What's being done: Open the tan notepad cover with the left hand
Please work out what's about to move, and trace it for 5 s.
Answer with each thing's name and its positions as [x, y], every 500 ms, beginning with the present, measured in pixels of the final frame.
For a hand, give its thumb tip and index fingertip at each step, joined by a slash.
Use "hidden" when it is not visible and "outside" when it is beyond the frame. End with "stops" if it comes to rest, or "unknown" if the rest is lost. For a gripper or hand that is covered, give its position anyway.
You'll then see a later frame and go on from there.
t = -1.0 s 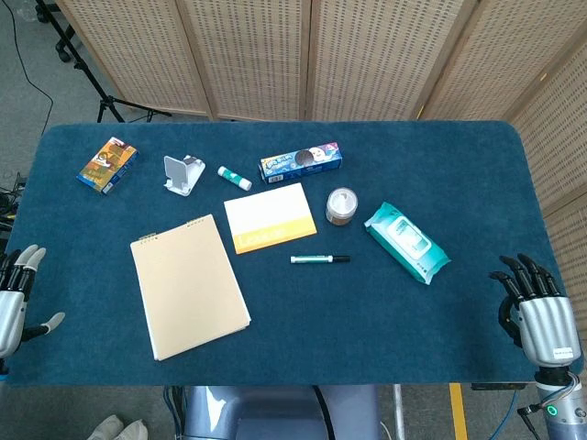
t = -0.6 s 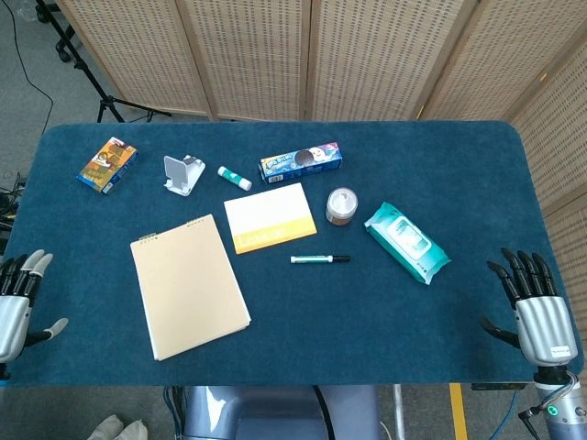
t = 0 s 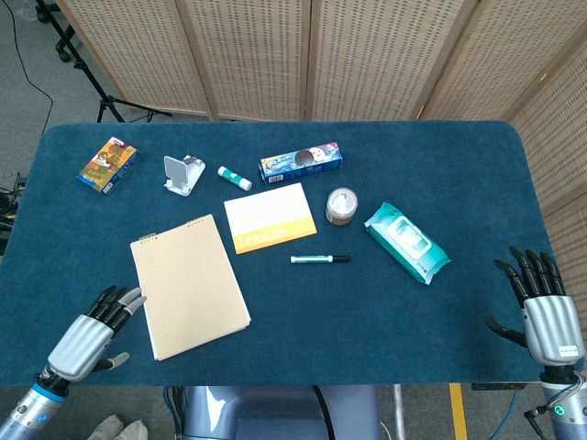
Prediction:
tan notepad: [190, 286] [190, 286] [190, 286] [190, 286] [190, 286] [191, 285] [190, 284] [189, 291] [186, 307] [185, 318] [161, 311]
left hand: [127, 355]/[145, 298] [147, 369]/[172, 315] [154, 368]/[181, 315] [159, 362]/[183, 321] [160, 360]/[183, 323] [161, 358]/[181, 329] [160, 355]/[173, 339] [158, 361]/[165, 354] [153, 378]/[160, 371] [149, 377]/[154, 369] [91, 299]/[91, 292]

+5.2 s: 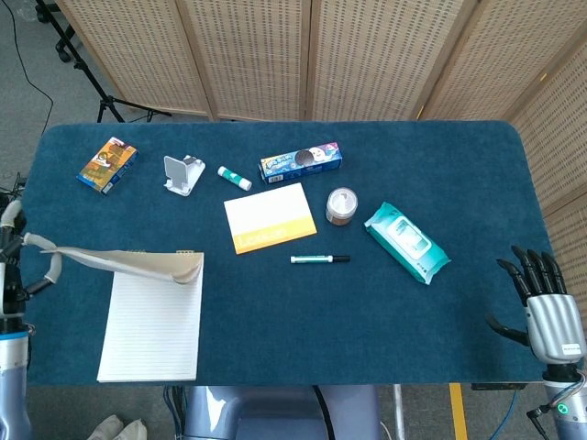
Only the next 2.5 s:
tan notepad: [147, 304] [131, 268] [131, 258] [136, 256] stops
left hand: [57, 254]/[54, 247] [48, 201]/[43, 193] [65, 183]/[57, 167] [88, 170]/[50, 137] [69, 201]/[7, 181] [43, 278]/[0, 235]

